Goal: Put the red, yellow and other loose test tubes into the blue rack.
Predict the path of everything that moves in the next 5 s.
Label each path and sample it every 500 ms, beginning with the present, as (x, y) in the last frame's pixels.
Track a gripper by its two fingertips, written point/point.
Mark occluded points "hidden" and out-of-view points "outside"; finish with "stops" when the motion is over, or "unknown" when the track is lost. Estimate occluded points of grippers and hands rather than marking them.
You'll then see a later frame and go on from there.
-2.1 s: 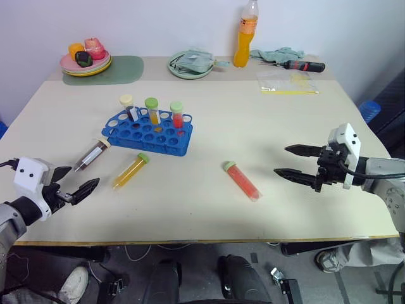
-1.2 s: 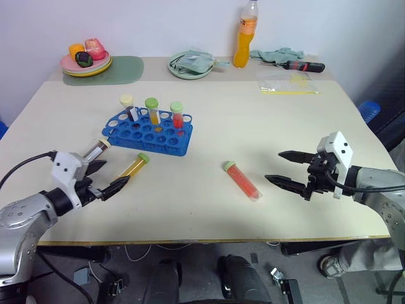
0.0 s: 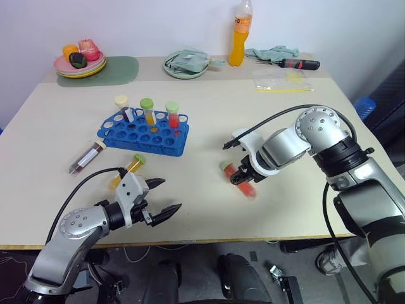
red test tube with green cap: (239, 181) (208, 144) (172, 123) (154, 123) (162, 128) (163, 131) (167, 135) (166, 135) (165, 135) (173, 134) (170, 134)
yellow test tube with green cap: (127, 172) (126, 172) (125, 173) (123, 174) (123, 173) (124, 173) (126, 172) (123, 172) (121, 172) (115, 131) (133, 118)
left gripper: (166, 180)/(182, 204) (156, 175)/(173, 198) (125, 159)/(149, 174) (108, 149)/(137, 159) (109, 147)/(138, 156) (110, 147)/(138, 157) (110, 150)/(133, 159) (116, 157)/(131, 165) (122, 163)/(130, 170) (116, 123)/(123, 132) (123, 114)/(139, 112)
right gripper: (239, 168)/(230, 181) (211, 141)/(202, 149) (178, 121)/(164, 130) (159, 120)/(146, 128) (166, 123)/(153, 129) (168, 122)/(154, 133) (173, 114)/(159, 142) (180, 134)/(170, 166) (187, 155)/(182, 191) (185, 143)/(175, 175) (185, 137)/(170, 162)

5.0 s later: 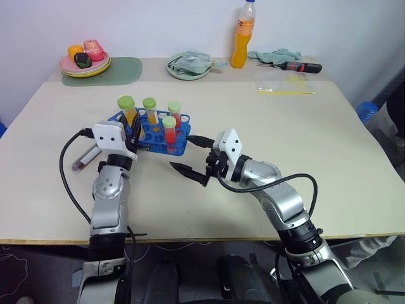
red test tube with green cap: (170, 134) (171, 134) (170, 134) (170, 134) (163, 137) (140, 147) (139, 147) (140, 146) (145, 145) (151, 143) (149, 144)
yellow test tube with green cap: (133, 118) (135, 121) (141, 121) (143, 125) (139, 133) (120, 136) (118, 137) (120, 136) (124, 135) (131, 133) (129, 134)
dark test tube with cream cap: (90, 156) (90, 155) (90, 155) (90, 156) (87, 157) (85, 158) (83, 158) (84, 157) (79, 136) (72, 101) (89, 105)
blue test tube rack: (147, 132) (147, 132) (147, 132) (146, 132) (143, 133) (132, 137) (130, 137) (132, 136) (136, 135) (143, 134) (141, 135)
red test tube with pale green cap: (177, 118) (177, 118) (177, 118) (176, 119) (171, 121) (155, 130) (154, 130) (155, 129) (159, 129) (166, 128) (164, 128)
labelled yellow test tube with green cap: (153, 115) (153, 115) (153, 115) (152, 115) (148, 116) (135, 121) (133, 121) (134, 120) (139, 119) (146, 118) (144, 119)
dark test tube with cream cap: (130, 111) (130, 111) (130, 111) (129, 112) (126, 112) (116, 112) (114, 112) (115, 112) (120, 111) (128, 109) (125, 110)
left gripper: (123, 114)/(139, 112) (125, 117)/(141, 115) (131, 117)/(146, 115) (131, 118)/(149, 118) (111, 116)/(139, 122) (73, 123)/(99, 134) (80, 139)/(99, 151) (76, 150)/(89, 159) (73, 137)/(85, 142) (68, 107)/(83, 107) (85, 111)/(100, 108)
right gripper: (185, 137)/(170, 162) (187, 137)/(171, 161) (188, 137)/(171, 161) (188, 138)/(172, 162) (188, 140)/(174, 166) (187, 143)/(179, 176) (186, 147)/(178, 180) (186, 149)/(178, 182) (185, 149)/(177, 183) (183, 149)/(174, 183) (182, 147)/(173, 180)

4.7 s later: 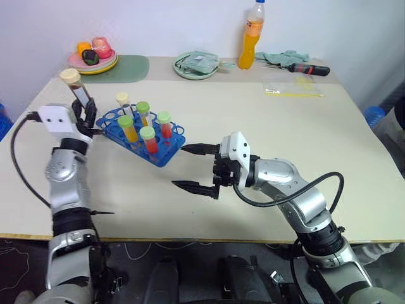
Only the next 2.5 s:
dark test tube with cream cap: (80, 93) (94, 113) (104, 111) (99, 112) (99, 113) (104, 121)
left gripper: (77, 100)/(92, 98) (90, 118)/(104, 115) (100, 115)/(114, 113) (95, 116)/(109, 114) (95, 118)/(109, 115) (92, 123)/(115, 124)

